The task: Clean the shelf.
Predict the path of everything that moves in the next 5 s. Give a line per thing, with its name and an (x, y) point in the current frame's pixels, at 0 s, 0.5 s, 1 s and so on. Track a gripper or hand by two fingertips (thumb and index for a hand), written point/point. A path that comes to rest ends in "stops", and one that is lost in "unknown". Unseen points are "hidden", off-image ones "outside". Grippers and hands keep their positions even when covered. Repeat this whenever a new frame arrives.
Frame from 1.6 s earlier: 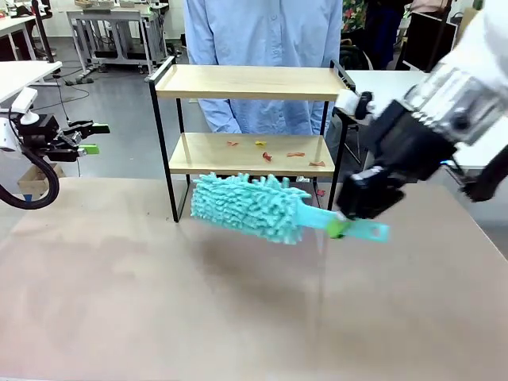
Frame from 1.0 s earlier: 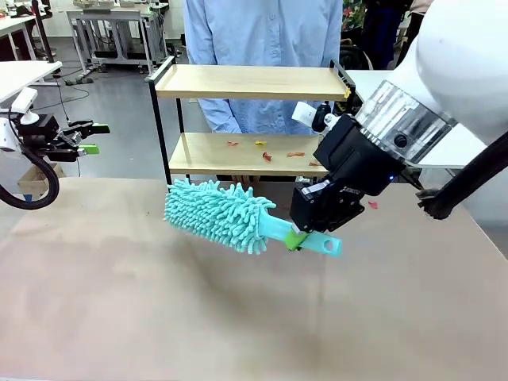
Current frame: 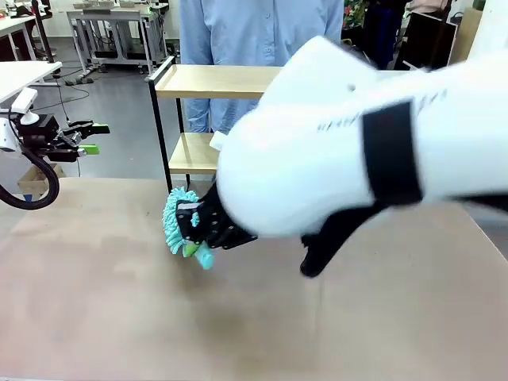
turquoise microfiber duster: (188, 225) (196, 213) (202, 204) (197, 207) (197, 210) (215, 213) (282, 221) (305, 216) (320, 211) (304, 214) (326, 229)
robot's right gripper: (196, 252)/(189, 250) (197, 253)/(191, 252) (202, 227)/(196, 226) (192, 227)/(186, 226) (187, 237)/(182, 237) (206, 241)/(200, 240) (284, 255)/(279, 253) (322, 247)/(317, 246) (321, 248)/(316, 247) (324, 244)/(318, 244) (371, 252)/(367, 254)

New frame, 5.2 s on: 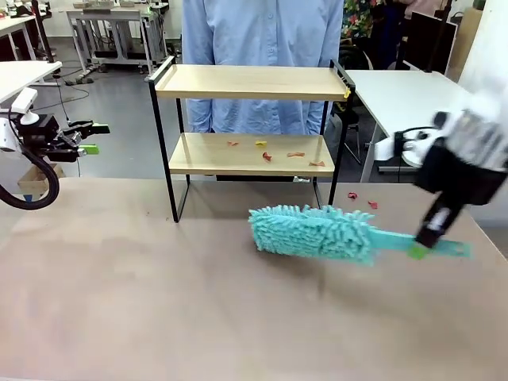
turquoise microfiber duster: (345, 237) (370, 235) (389, 233) stops
hand on the right: outside outside outside outside (268, 113)/(271, 120) (266, 125)/(272, 130) (264, 134)/(272, 140) (265, 134)/(272, 141) (265, 132)/(274, 140) (267, 138)/(275, 144) (265, 133)/(277, 138)
robot's right gripper: (410, 253)/(407, 257) (491, 240)/(490, 244) (488, 247)/(487, 251) stops

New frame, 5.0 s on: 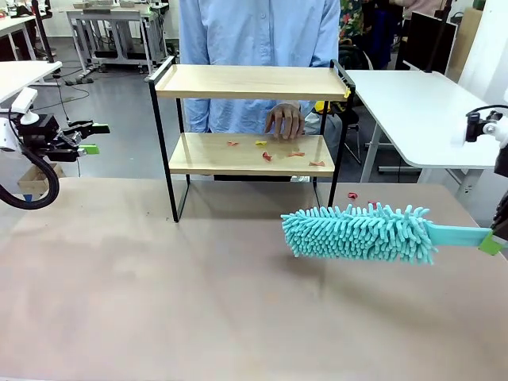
turquoise microfiber duster: (389, 233) (388, 234) (328, 200) (265, 171) (233, 161) (222, 158) (203, 148) (200, 142) (191, 146) (192, 152) (238, 156)
robot's right gripper: (488, 247)/(487, 251) (488, 247)/(487, 251) (413, 222)/(409, 225) (296, 204)/(289, 205) (278, 202)/(271, 202) (243, 193)/(235, 192) (198, 179)/(191, 176) (197, 162)/(191, 159) (181, 181)/(175, 179) (177, 184)/(171, 182) (226, 192)/(221, 190)

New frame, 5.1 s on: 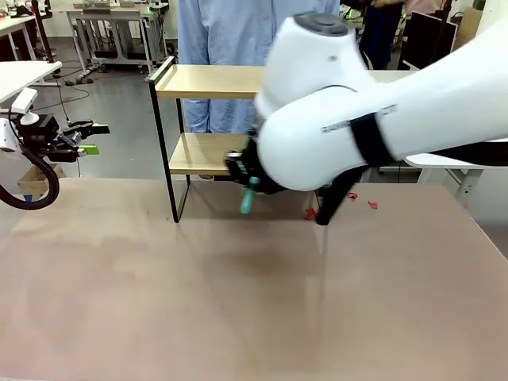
turquoise microfiber duster: (256, 157) (306, 157) (313, 154) (319, 173) (344, 207) (369, 242) (378, 256) (377, 256) (371, 235) (345, 203) (311, 183)
robot's left gripper: (98, 151)/(109, 131) (98, 151)/(109, 131) (99, 151)/(109, 131) (99, 151)/(109, 131) (99, 151)/(109, 131) (98, 151)/(109, 131) (98, 151)/(109, 131) (98, 151)/(109, 131) (93, 149)/(104, 129) (59, 171)/(73, 151) (74, 212)/(87, 191)
robot's right gripper: (245, 194)/(239, 192) (327, 202)/(322, 199) (327, 198)/(321, 196) (304, 183)/(298, 182) (377, 247)/(375, 249) (471, 257)/(471, 261) (480, 257)/(481, 260) (480, 257)/(480, 260) (475, 246)/(476, 250) (432, 188)/(433, 191) (380, 173)/(381, 177)

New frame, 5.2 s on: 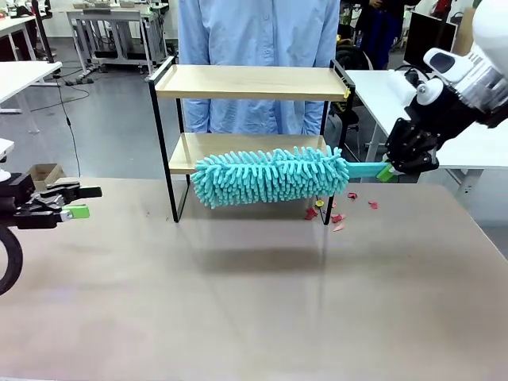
robot's left gripper: (85, 212)/(97, 192) (88, 214)/(100, 193) (134, 218)/(144, 193) (173, 219)/(183, 193) (208, 212)/(211, 184) (227, 204)/(226, 178) (205, 199)/(203, 175) (200, 190)/(198, 167) (233, 208)/(232, 186) (243, 197)/(244, 192) (234, 197)/(235, 193)

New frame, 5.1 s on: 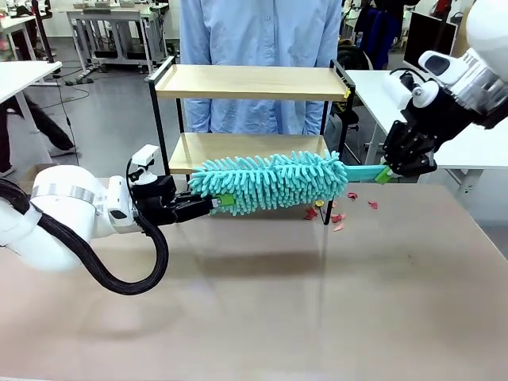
turquoise microfiber duster: (295, 182) (295, 184) (294, 186) (266, 133) (238, 80) (210, 28) (105, 23) (23, 33) (41, 96) (56, 123) (56, 125)
robot's left gripper: (233, 197)/(234, 194) (232, 200)/(233, 197) (232, 201)/(233, 198) (232, 201)/(233, 198) (224, 176)/(225, 174) (148, 63)/(148, 63) (44, 30)/(41, 31) outside (34, 127)/(30, 128) (45, 149)/(41, 150) (44, 150)/(40, 150)
robot's right gripper: (377, 176)/(378, 180) (374, 165)/(385, 188) (413, 140)/(419, 160) (493, 124)/(482, 143) stops

